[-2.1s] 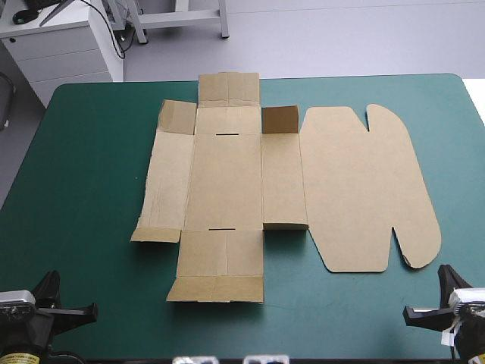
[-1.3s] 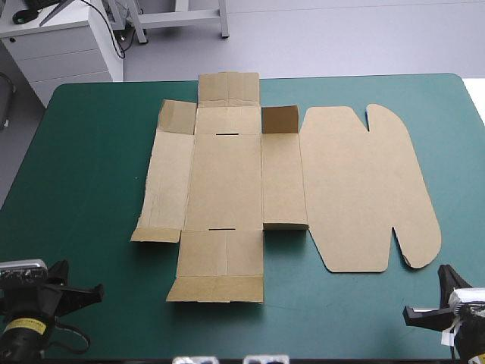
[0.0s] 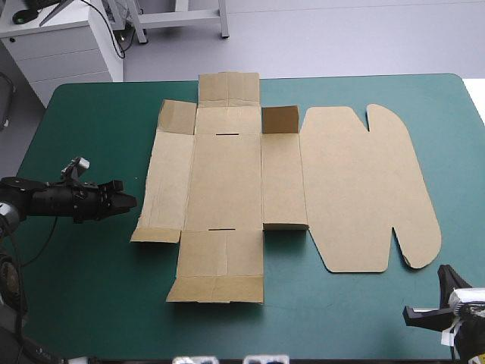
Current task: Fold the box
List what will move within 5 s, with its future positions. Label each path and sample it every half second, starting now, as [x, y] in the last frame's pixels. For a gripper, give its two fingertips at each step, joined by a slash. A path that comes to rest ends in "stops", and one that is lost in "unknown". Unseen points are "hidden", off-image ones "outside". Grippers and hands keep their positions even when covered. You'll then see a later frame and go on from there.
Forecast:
brown cardboard box: [285, 187] [285, 187] [284, 188] [284, 188] [285, 188] [286, 188] [287, 188] [287, 188] [285, 190] [269, 207] [256, 219]
left gripper: [136, 202]/[127, 208] [156, 200]/[143, 211] [152, 209]/[148, 211] [152, 209]/[148, 211] [164, 199]/[147, 215] [171, 209]/[153, 224] [170, 210]/[162, 215] [169, 207]/[163, 212] [167, 206]/[162, 210] [165, 181]/[161, 182] [176, 162]/[171, 160]

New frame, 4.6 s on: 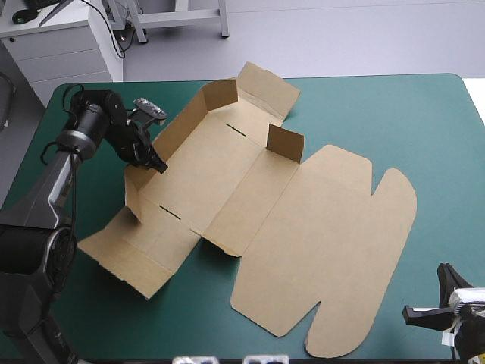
brown cardboard box: [261, 214] [254, 220] [266, 226] [279, 231] [273, 241] [269, 243] [266, 243] [265, 243] [265, 243] [265, 243] [257, 246]
left gripper: [165, 169]/[161, 170] [180, 160]/[175, 157] [205, 140]/[201, 142] [231, 121]/[228, 127] [230, 134]/[227, 141] [216, 141]/[214, 149] [210, 142]/[210, 149] [210, 142]/[209, 149] stops
right gripper: [404, 314]/[443, 264] [404, 314]/[443, 264] [404, 314]/[443, 264] [404, 314]/[443, 264] [404, 314]/[443, 264] [404, 314]/[443, 264] [403, 312]/[441, 264] [406, 246]/[442, 211] [378, 137]/[394, 131] [349, 124]/[364, 126] [343, 146]/[354, 149]

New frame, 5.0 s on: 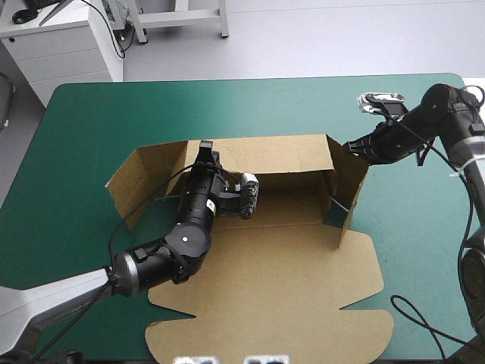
brown cardboard box: [257, 246] [254, 246] [241, 248] [237, 249] [234, 249] [233, 249] [235, 249] [236, 249] [237, 250] [252, 250] [257, 243]
left gripper: [206, 141]/[206, 149] [206, 141]/[206, 149] [205, 140]/[205, 148] [205, 141]/[205, 148] [206, 141]/[206, 149] [207, 141]/[206, 149] [207, 141]/[206, 149] [209, 141]/[210, 149] [209, 140]/[219, 144] [215, 144]/[232, 145] [220, 154]/[236, 150]
right gripper: [343, 147]/[353, 150] [328, 185]/[334, 188] [324, 206]/[328, 209] [317, 214]/[322, 217] [311, 220]/[316, 223] [304, 215]/[310, 216] [301, 207]/[310, 209] [306, 205]/[318, 201] [309, 205]/[321, 196] [305, 188]/[317, 182] [302, 169]/[314, 164]

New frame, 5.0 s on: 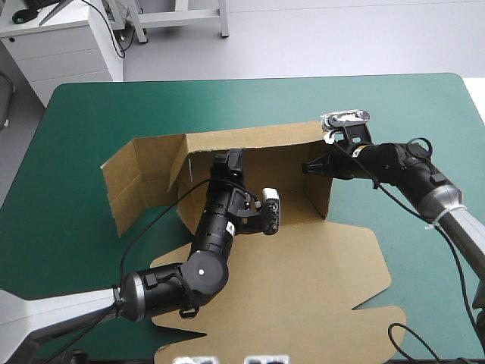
brown cardboard box: [258, 243] [256, 233] [256, 233] [256, 234] [263, 247] [279, 254] [286, 251] [290, 246] [289, 243] [289, 243] [285, 243]
left gripper: [221, 155]/[236, 150] [211, 155]/[237, 166] [119, 193]/[144, 226] [90, 172]/[110, 198] [86, 163]/[106, 180] [85, 161]/[105, 179] [85, 161]/[105, 177] [86, 161]/[106, 177] [91, 160]/[108, 174] stops
right gripper: [302, 168]/[314, 163] [310, 159]/[320, 156] [311, 159]/[321, 156] [311, 161]/[322, 157] [315, 168]/[326, 165] [328, 171]/[339, 169] [319, 159]/[329, 157] [308, 145]/[320, 144] [303, 134]/[319, 144] [309, 154]/[327, 167] [308, 162]/[332, 174]

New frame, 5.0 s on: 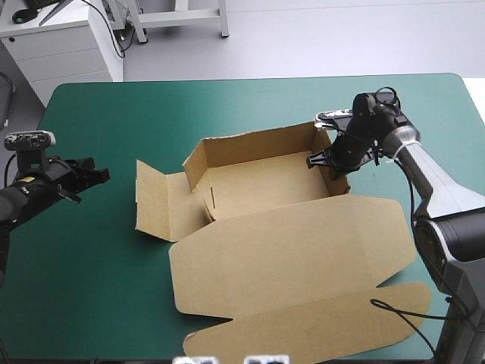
brown cardboard box: [285, 243] [297, 190] [286, 198] [281, 204] [289, 203] [289, 202] [286, 202] [280, 208] [264, 203] [245, 188] [235, 179]
left gripper: [92, 161]/[109, 174] [98, 160]/[110, 166] [128, 156]/[136, 160] [156, 151]/[160, 154] [177, 143]/[178, 147] [188, 137]/[189, 142] [188, 125]/[189, 131] [137, 102]/[140, 108] [70, 102]/[74, 108] [65, 123]/[69, 128] [131, 135]/[133, 140]
right gripper: [308, 162]/[332, 174] [367, 123]/[377, 130] [338, 126]/[348, 129] [318, 129]/[329, 129] [320, 128]/[330, 129] [322, 128]/[333, 129] [324, 129]/[334, 130] [321, 132]/[332, 132] [319, 128]/[330, 129] [318, 118]/[329, 118] [315, 110]/[326, 110]

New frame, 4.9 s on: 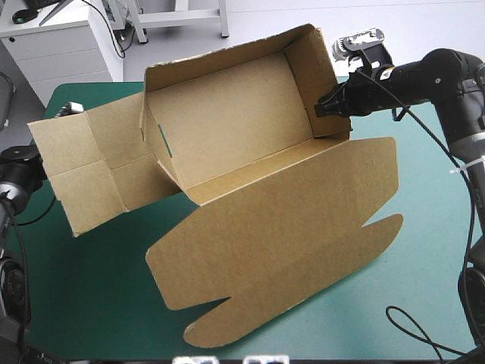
brown cardboard box: [231, 179] [253, 181] [276, 183] [289, 185] [292, 186] [284, 188] [266, 178] [247, 174] [249, 165] [264, 165] [281, 168]
left gripper: [127, 135]/[129, 140] [154, 134]/[156, 139] [182, 132]/[183, 138] [192, 126]/[194, 132] [195, 115]/[197, 121] [141, 89]/[145, 96] [73, 99]/[77, 106] [90, 132]/[93, 137] [156, 140]/[157, 145] [180, 136]/[181, 142] [191, 131]/[193, 137]

